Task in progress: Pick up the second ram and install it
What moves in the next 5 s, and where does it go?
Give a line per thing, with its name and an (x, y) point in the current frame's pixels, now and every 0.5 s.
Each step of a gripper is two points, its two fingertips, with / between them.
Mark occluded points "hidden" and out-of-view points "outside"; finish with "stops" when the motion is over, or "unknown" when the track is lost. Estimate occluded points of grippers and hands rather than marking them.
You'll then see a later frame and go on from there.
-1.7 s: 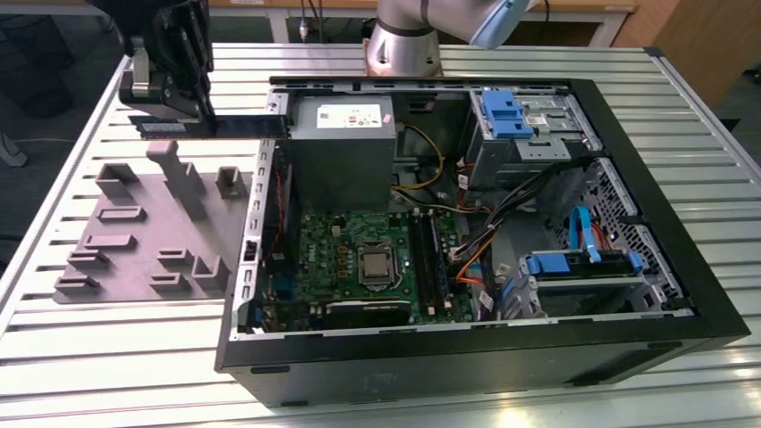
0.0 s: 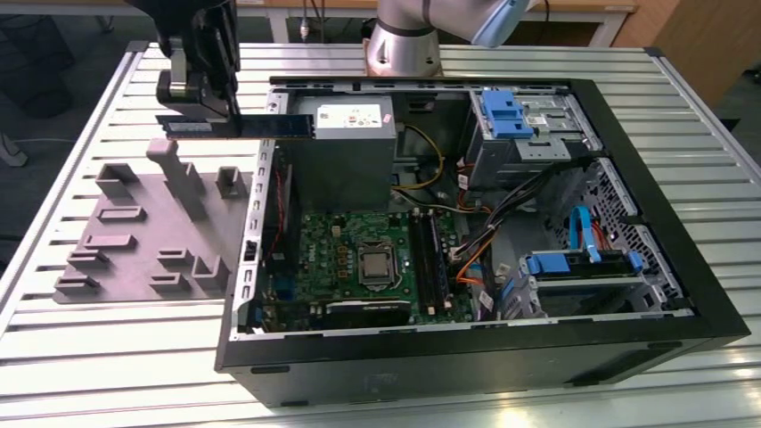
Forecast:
blue RAM stick: (237, 126) (243, 126) (249, 126) (254, 126) (260, 126) (266, 126) (272, 126) (280, 126) (288, 126) (296, 126) (307, 125)
gripper: (230, 133)/(229, 136) (235, 133)/(234, 136) (240, 133)/(239, 136) (246, 133)/(246, 136) (252, 132)/(251, 136) (258, 132)/(257, 136) (264, 132)/(263, 136) (270, 132)/(269, 135) (278, 132)/(277, 135) (288, 132)/(287, 135) (297, 132)/(297, 135)

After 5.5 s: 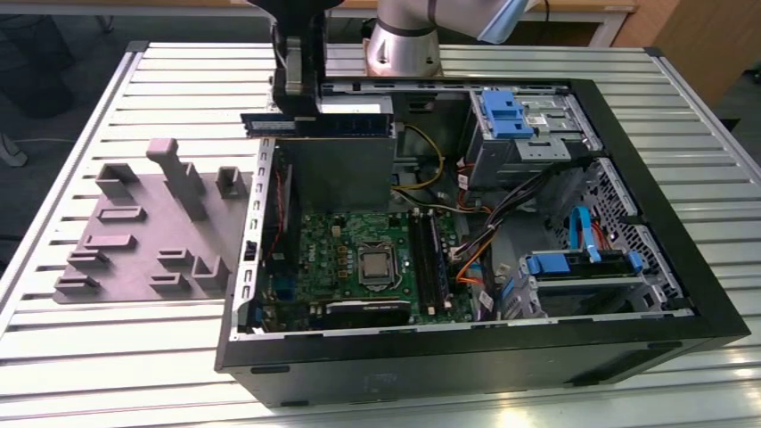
blue RAM stick: (317, 125) (329, 125) (346, 125) (363, 125) (382, 124) (401, 124) (420, 124) (426, 124) (429, 124) (432, 124) (435, 124)
gripper: (308, 131)/(308, 135) (321, 131)/(321, 134) (339, 131)/(339, 134) (356, 131)/(356, 134) (373, 130)/(373, 133) (390, 130)/(391, 133) (408, 130)/(409, 133) (420, 129)/(421, 133) stops

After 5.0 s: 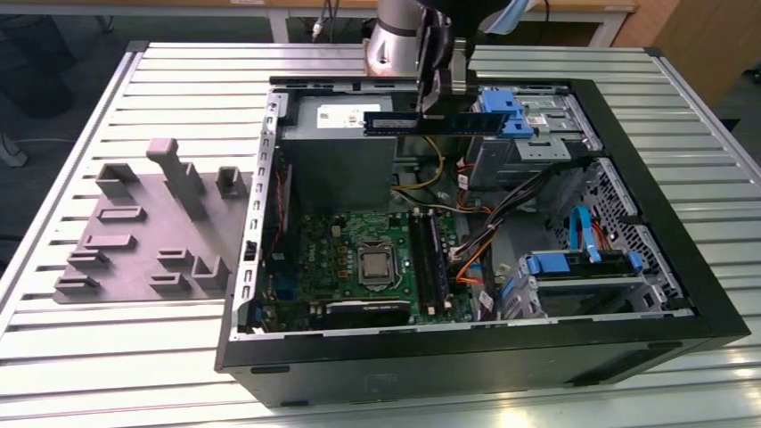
blue RAM stick: (435, 124) (435, 125) (436, 125) (436, 126) (437, 128) (437, 129) (438, 131) (438, 133) (438, 135) stops

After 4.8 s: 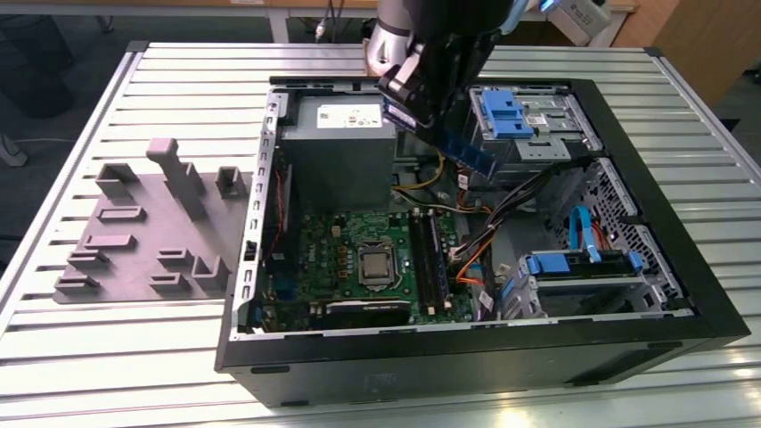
blue RAM stick: (438, 138) (438, 141) (439, 144) (439, 146) (439, 150) (439, 153) (438, 155) (438, 158) (438, 160) stops
gripper: (427, 138)/(424, 140) (428, 139)/(425, 141) (428, 140)/(425, 142) (429, 142)/(425, 143) (429, 143)/(426, 145) (430, 145)/(426, 146) (430, 147)/(426, 147) (431, 148)/(427, 149) stops

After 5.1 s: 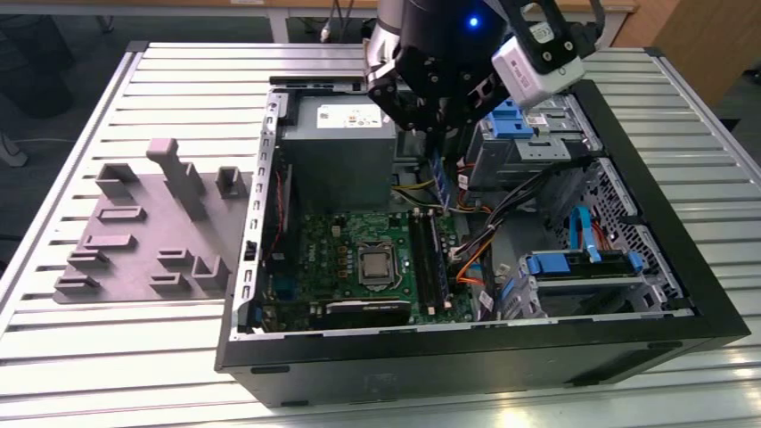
blue RAM stick: (436, 165) (436, 170) (435, 174) (434, 178) (434, 182) (434, 183) (433, 187) (433, 193) (432, 198) (432, 200) (430, 206)
gripper: (430, 154)/(426, 155) (428, 160)/(424, 161) (427, 166)/(423, 166) (427, 168)/(423, 168) (427, 168)/(423, 168) (427, 168)/(423, 168) (426, 171)/(422, 171) (425, 175)/(421, 175) (424, 180)/(420, 180) stops

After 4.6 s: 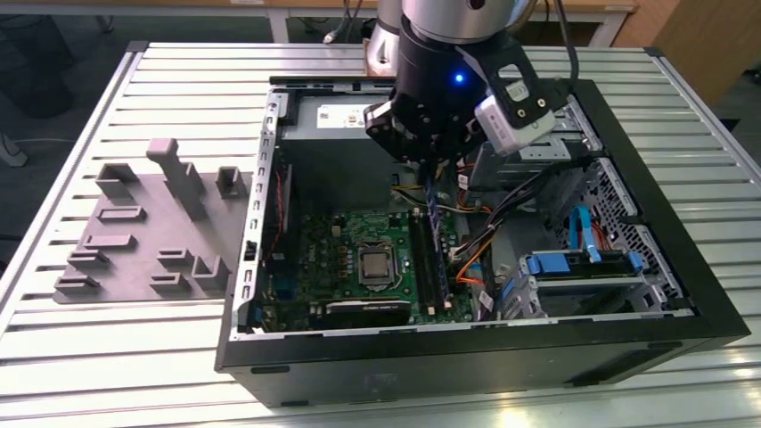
blue RAM stick: (432, 201) (430, 207) (429, 213) (428, 219) (428, 222) (427, 224) (427, 227) (426, 231) (426, 234) (426, 239) (426, 243)
gripper: (424, 180)/(420, 181) (423, 185)/(419, 185) (423, 190)/(419, 190) (422, 195)/(418, 195) (422, 198)/(419, 198) (423, 199)/(420, 199) (419, 201)/(415, 201) (419, 203)/(415, 203) (419, 207)/(415, 207) (418, 211)/(415, 211) (419, 215)/(415, 215)

